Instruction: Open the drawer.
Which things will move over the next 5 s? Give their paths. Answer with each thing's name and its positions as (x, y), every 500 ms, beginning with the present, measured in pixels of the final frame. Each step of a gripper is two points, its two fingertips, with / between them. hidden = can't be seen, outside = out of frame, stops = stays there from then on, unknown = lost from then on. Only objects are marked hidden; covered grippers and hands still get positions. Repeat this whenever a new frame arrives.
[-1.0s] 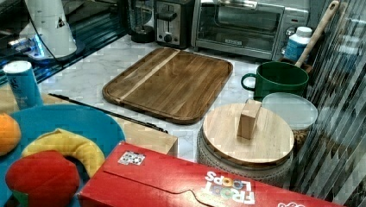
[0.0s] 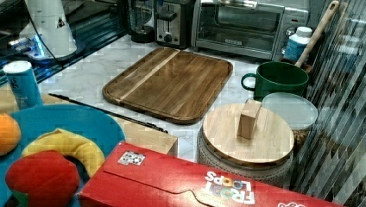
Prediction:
wooden drawer with black handle: (79, 145) (79, 145) (79, 145) (79, 145) (79, 145) (79, 145) (79, 145) (79, 145) (79, 145) (81, 143) (86, 139)
black robot gripper: outside outside (123, 48)/(149, 40) (87, 70)/(122, 60) (90, 85)/(124, 73) (103, 98)/(132, 85) (107, 109)/(134, 96) (98, 116)/(126, 106) (94, 120)/(123, 113) (100, 117)/(129, 111) (107, 114)/(137, 108)

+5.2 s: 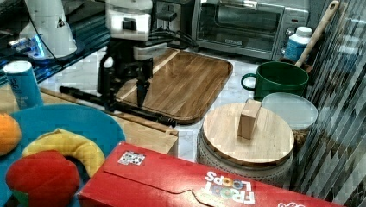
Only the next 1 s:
wooden drawer with black handle: (88, 138) (104, 122) (121, 106)
black robot gripper: (110, 113)/(140, 107) (130, 99)/(154, 94) (149, 84)/(168, 80)

